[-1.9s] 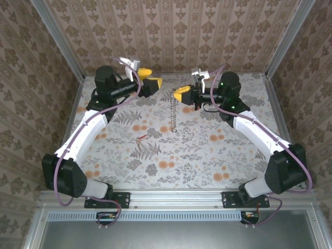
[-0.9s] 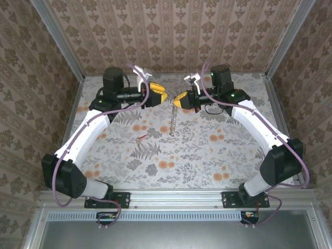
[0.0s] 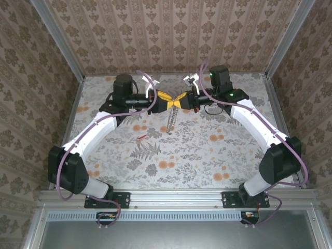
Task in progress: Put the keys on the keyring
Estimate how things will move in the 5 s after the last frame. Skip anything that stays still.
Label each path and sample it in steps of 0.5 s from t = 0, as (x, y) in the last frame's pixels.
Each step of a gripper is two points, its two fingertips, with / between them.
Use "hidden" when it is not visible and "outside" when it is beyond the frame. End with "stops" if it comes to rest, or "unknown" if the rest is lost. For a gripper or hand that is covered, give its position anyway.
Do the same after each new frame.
large metal keyring with small rings: (172, 118) (173, 117) (174, 116) (174, 111) (173, 105) (175, 102) (174, 102) (173, 103) (174, 105) (171, 107) (174, 112)
robot's left gripper: (171, 99)/(173, 103) (174, 101)/(174, 102) (174, 100)/(174, 100) (174, 96)/(174, 96) (173, 89)/(173, 89) (173, 86)/(173, 86) (173, 85)/(173, 85) (173, 84)/(173, 84) (173, 84)/(174, 86) (163, 79)/(166, 84) (165, 86)/(168, 91)
robot's right gripper: (174, 103)/(174, 103) (174, 102)/(174, 101) (175, 100)/(176, 97) (191, 88)/(194, 86) (180, 90)/(181, 90) (176, 87)/(177, 87) (175, 86)/(175, 86) (175, 84)/(175, 84) (175, 85)/(175, 85) (176, 89)/(176, 89) (176, 99)/(177, 98)

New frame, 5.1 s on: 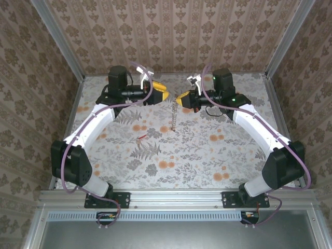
large metal keyring with small rings: (174, 114) (174, 115) (174, 115) (177, 115) (176, 115) (175, 116) (177, 116) (178, 114) (178, 109) (178, 105) (178, 101)
robot's left gripper: (166, 89)/(168, 94) (172, 96)/(174, 102) (176, 99)/(177, 103) (175, 97)/(176, 101) (175, 97)/(176, 100) (176, 98)/(177, 102) (177, 101)/(177, 101) (178, 101)/(178, 101) (177, 88)/(177, 88) (178, 85)/(178, 85) (178, 85)/(178, 85)
robot's right gripper: (177, 100)/(177, 100) (177, 101)/(177, 101) (177, 101)/(177, 100) (178, 100)/(178, 99) (178, 100)/(178, 99) (178, 99)/(179, 99) (178, 99)/(179, 99) (192, 88)/(196, 87) (188, 92)/(190, 92) (186, 86)/(187, 86) (181, 85)/(181, 84)

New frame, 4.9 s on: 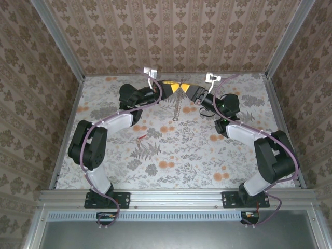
large metal keyring with small rings: (178, 101) (179, 101) (179, 101) (178, 103) (176, 104) (181, 110) (184, 113) (181, 113) (183, 105) (183, 98) (185, 96)
robot's left gripper: (178, 85)/(178, 85) (178, 85)/(178, 85) (178, 84)/(178, 84) (176, 82)/(176, 84) (164, 77)/(164, 79) (177, 88)/(178, 93) (177, 97)/(178, 101) (177, 97)/(179, 99) (172, 87)/(175, 90) (170, 82)/(172, 84) (170, 79)/(173, 82)
robot's right gripper: (182, 85)/(182, 85) (180, 84)/(180, 84) (180, 83)/(180, 83) (179, 84)/(179, 84) (184, 87)/(184, 86) (184, 94)/(184, 94) (184, 96)/(184, 96) (184, 96)/(184, 96) (189, 86)/(189, 86) (190, 77)/(191, 77) (187, 75)/(187, 75)

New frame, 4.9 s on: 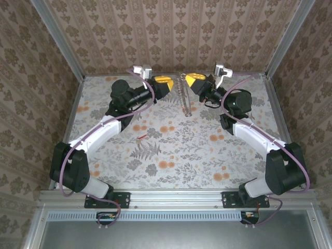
robot's left gripper: (170, 79)/(173, 82) (172, 77)/(174, 81) (173, 77)/(175, 80) (175, 78)/(176, 81) (175, 79)/(177, 82) (181, 74)/(183, 75) (183, 73)/(185, 72) (183, 73)/(185, 73) (182, 74)/(184, 73) (168, 71)/(170, 70) (166, 75)/(168, 76)

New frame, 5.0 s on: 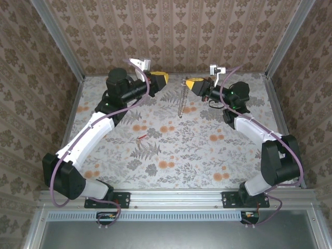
robot's left gripper: (166, 75)/(168, 76) (172, 80)/(172, 82) (178, 83)/(178, 85) (179, 83)/(179, 84) (180, 83)/(181, 84) (175, 75)/(176, 78) (172, 74)/(173, 77) (180, 80)/(180, 83) (180, 80)/(180, 82) stops

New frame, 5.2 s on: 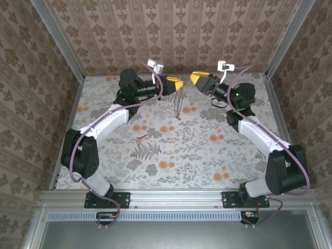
large metal keyring with small rings: (179, 100) (182, 99) (186, 101) (184, 99) (182, 94) (182, 94) (185, 94) (180, 91) (181, 92) stops
robot's left gripper: (182, 83)/(182, 83) (180, 84)/(180, 84) (183, 87)/(183, 87) (183, 85)/(183, 85) (179, 77)/(179, 77) (180, 76)/(180, 76) (180, 75)/(180, 75) (182, 71)/(182, 71) stops
robot's right gripper: (192, 75)/(193, 73) (210, 85)/(213, 87) (206, 95)/(210, 97) (201, 93)/(204, 93) (197, 82)/(199, 81) (184, 79)/(184, 78) (190, 81)/(190, 80) (189, 74)/(189, 73) (187, 75)/(188, 74) (192, 72)/(192, 70) (189, 71)/(189, 70)

